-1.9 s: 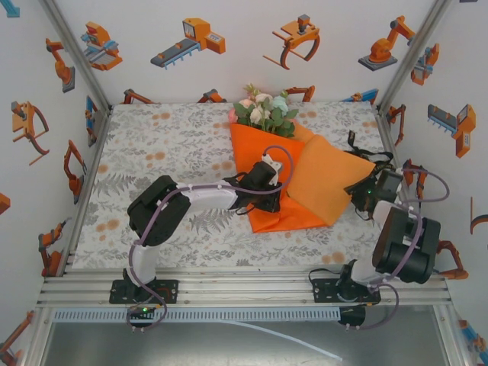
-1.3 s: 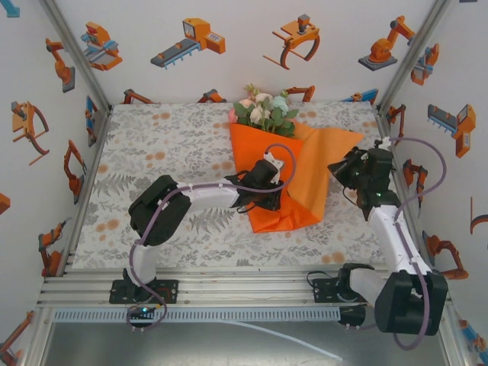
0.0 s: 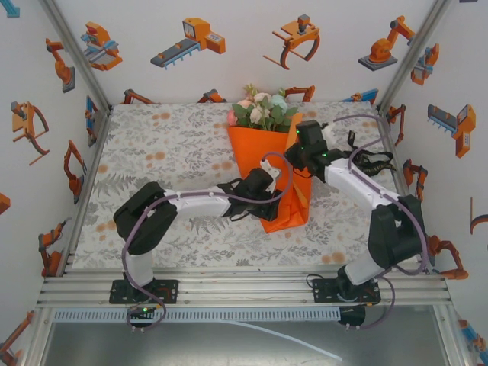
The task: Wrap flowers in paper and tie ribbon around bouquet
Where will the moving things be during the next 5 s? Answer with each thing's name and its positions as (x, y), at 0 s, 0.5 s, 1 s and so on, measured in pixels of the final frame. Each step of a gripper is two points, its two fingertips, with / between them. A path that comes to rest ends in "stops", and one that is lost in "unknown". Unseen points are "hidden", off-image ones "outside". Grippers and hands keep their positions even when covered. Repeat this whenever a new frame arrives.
orange wrapping paper: (273, 171) (268, 169) (265, 169) (266, 171) (267, 171) (268, 169) (269, 167) (266, 166) (262, 167) (262, 170) (262, 172)
robot's left gripper: (267, 198)/(279, 203) (259, 198)/(272, 202) (255, 187)/(268, 190) (272, 192)/(279, 193) (276, 194)/(277, 194) (271, 189)/(276, 189) (251, 191)/(258, 191) (244, 196)/(253, 197) (247, 195)/(255, 196) (246, 196)/(255, 196) (231, 178)/(242, 175)
robot's right gripper: (297, 149)/(297, 149) (272, 157)/(272, 157) (269, 163)/(270, 163) (274, 147)/(284, 154) (297, 179)/(308, 186) (288, 197)/(303, 202) (302, 197)/(302, 197) (280, 192)/(280, 192) (262, 197)/(272, 196) (255, 198)/(265, 197) (255, 207)/(265, 205)

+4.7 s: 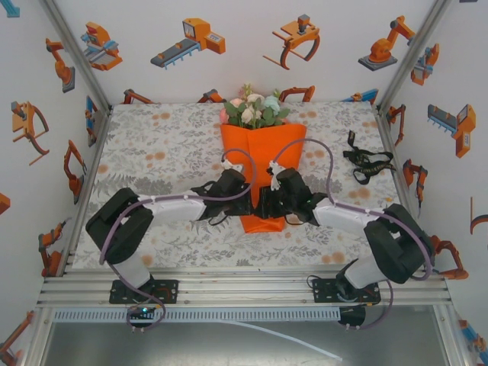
orange wrapping paper: (262, 172) (262, 173) (261, 174) (258, 177) (254, 178) stops
robot's left gripper: (241, 197)/(252, 197) (240, 164)/(250, 162) (254, 171)/(260, 169) (249, 174)/(255, 172) (242, 174)/(249, 173) (241, 177)/(249, 176) (239, 178)/(247, 177) (239, 179)/(248, 178) (241, 167)/(252, 167) (235, 193)/(248, 192) (239, 203)/(239, 203)
robot's right gripper: (256, 202)/(266, 201) (253, 207)/(262, 205) (261, 190)/(270, 190) (283, 160)/(290, 166) (297, 141)/(304, 146) (294, 140)/(301, 145) (303, 124)/(307, 127) (302, 127)/(306, 131) (296, 135)/(304, 140) (272, 176)/(282, 180) (268, 177)/(278, 180)

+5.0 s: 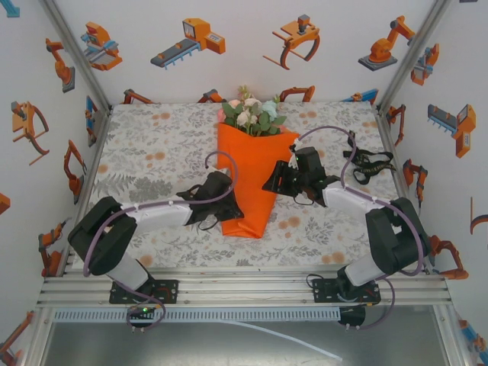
robot's left gripper: (239, 202)/(239, 202) (229, 202)/(229, 202) (222, 202)/(223, 202) (223, 192)/(234, 192) (241, 209)/(248, 209) (241, 209)/(248, 209) (238, 209)/(246, 210) (244, 200)/(253, 201) (245, 209)/(253, 210) (239, 200)/(253, 199) (199, 172)/(213, 167)
robot's right gripper: (268, 177)/(278, 180) (258, 178)/(267, 180) (254, 183)/(262, 185) (254, 182)/(262, 185) (259, 175)/(267, 179) (276, 154)/(281, 159) (300, 129)/(304, 136) (298, 127)/(304, 133) (269, 172)/(277, 177) (272, 162)/(281, 167) (281, 161)/(291, 166)

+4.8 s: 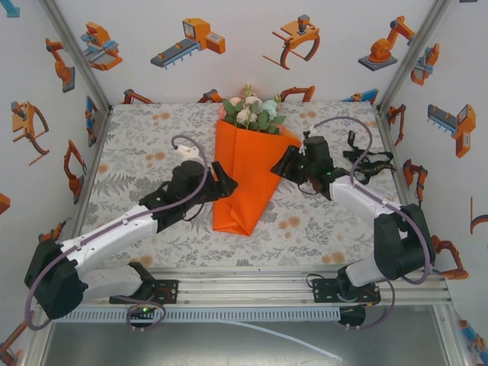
black printed ribbon: (368, 160) (368, 160) (368, 160) (368, 159) (360, 155) (330, 150) (313, 147) (312, 146) (307, 151) (296, 160) (288, 168)
robot's left gripper: (214, 174)/(228, 171) (199, 171)/(215, 167) (208, 167)/(224, 168) (202, 168)/(220, 169) (204, 154)/(223, 156) (245, 118)/(262, 125) (267, 109)/(285, 117) (250, 103)/(272, 110) (251, 101)/(251, 101) (200, 110)/(200, 110) (183, 122)/(183, 122)
robot's right gripper: (279, 160)/(288, 164) (308, 143)/(320, 149) (357, 124)/(370, 130) (350, 129)/(357, 131) (355, 86)/(355, 86) (320, 9)/(320, 9) (260, 50)/(260, 50) (261, 53)/(261, 53) (284, 63)/(298, 68) (355, 149)/(367, 156) (363, 157)/(376, 164)

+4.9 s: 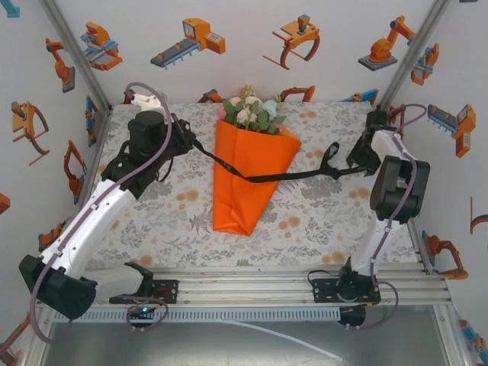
black printed ribbon: (288, 168) (288, 168) (278, 165) (256, 180) (249, 191) (246, 199) (246, 199) (246, 200) (247, 202) stops
robot's left gripper: (184, 121)/(184, 121) (182, 124)/(182, 124) (164, 124)/(164, 124) (78, 144)/(78, 144) (74, 154)/(87, 137) (187, 160)/(202, 155) (185, 162)/(206, 161) (181, 173)/(203, 169) (175, 186)/(195, 179) (170, 199)/(173, 198) (162, 192)/(175, 183)
robot's right gripper: (359, 160)/(371, 167) (358, 160)/(370, 169) (369, 162)/(369, 162) (462, 131)/(462, 131) (446, 139)/(465, 163) (285, 157)/(305, 158) (276, 195)/(293, 186) (285, 208)/(285, 208) (283, 214)/(283, 214) (284, 212)/(284, 212) (281, 204)/(281, 204)

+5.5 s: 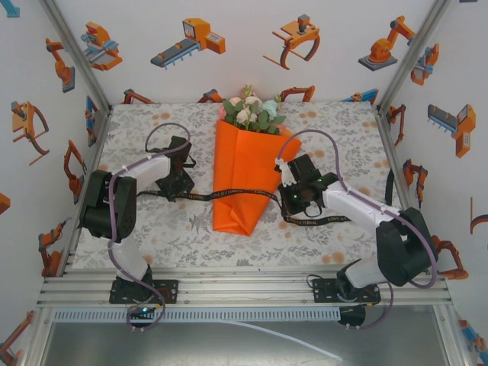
black printed ribbon: (249, 203) (249, 211) (250, 219) (250, 227) stops
robot's left gripper: (167, 190)/(178, 184) (167, 199)/(167, 199) (158, 221)/(158, 221) (162, 217)/(162, 217) (166, 209)/(175, 204) (176, 182)/(195, 170) (208, 162)/(228, 153) (219, 165)/(236, 155) (221, 167)/(237, 156) (229, 165)/(234, 162) (233, 160)/(234, 160)
robot's right gripper: (280, 203)/(280, 203) (285, 214)/(285, 214) (291, 235)/(291, 235) (298, 225)/(298, 225) (303, 218)/(312, 218) (289, 182)/(307, 187) (275, 170)/(288, 178) (270, 169)/(279, 174) (270, 169)/(279, 174) (270, 170)/(278, 174) (272, 165)/(277, 167)

